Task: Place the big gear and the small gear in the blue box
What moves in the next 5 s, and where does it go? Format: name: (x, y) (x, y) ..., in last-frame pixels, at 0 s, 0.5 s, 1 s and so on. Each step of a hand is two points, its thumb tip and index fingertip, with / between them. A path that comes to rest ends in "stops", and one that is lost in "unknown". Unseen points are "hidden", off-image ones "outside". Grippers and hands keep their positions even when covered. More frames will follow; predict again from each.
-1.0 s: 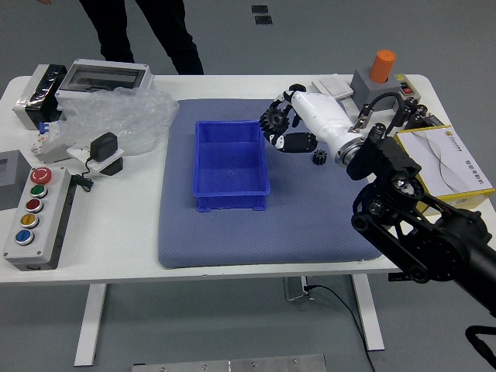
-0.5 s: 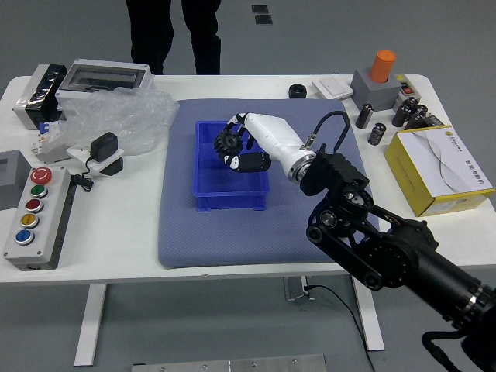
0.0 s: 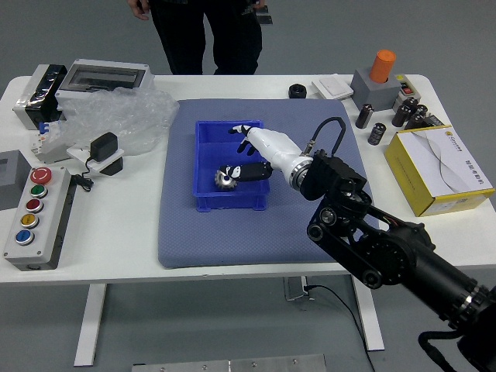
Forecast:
big black gear: (226, 180) (217, 153) stops
small black gear: hidden hidden (319, 157) (319, 157) (319, 157) (319, 157) (320, 157) (321, 155) (322, 142) (303, 116) (241, 127)
white and black robot hand: (221, 170)/(229, 131) (236, 152)/(247, 103) (277, 147)/(287, 119) (302, 150)/(311, 133) (312, 159)/(320, 143) (316, 163)/(321, 149) (316, 165)/(319, 150) (318, 163)/(319, 148) (319, 150)/(319, 134) (301, 127)/(300, 109) (241, 140)/(238, 115)
human hand on the left: (146, 11)/(147, 19) (164, 6)/(153, 19) (190, 16)/(187, 24) (197, 20)/(197, 28) stops
human hand on the right: (253, 5)/(257, 9) (288, 43)/(289, 50) (305, 56)/(305, 64) stops

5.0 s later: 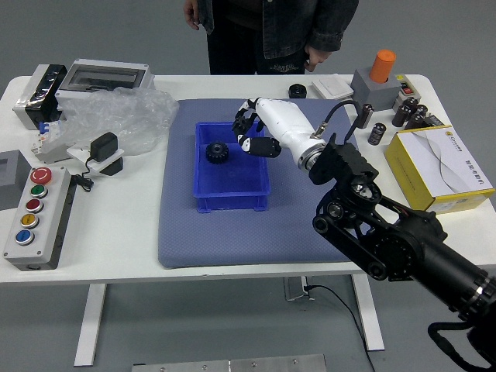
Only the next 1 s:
small black gear: (241, 127) (233, 146) (246, 177)
white and black robot hand: (241, 140)/(238, 115) (232, 157)/(228, 133) (229, 156)/(229, 113)
human hand on the left: (197, 21)/(198, 29) (192, 19)/(193, 27) (177, 13)/(180, 21)
human hand on the right: (305, 59)/(305, 67) (299, 58)/(299, 67) (282, 52)/(284, 61)

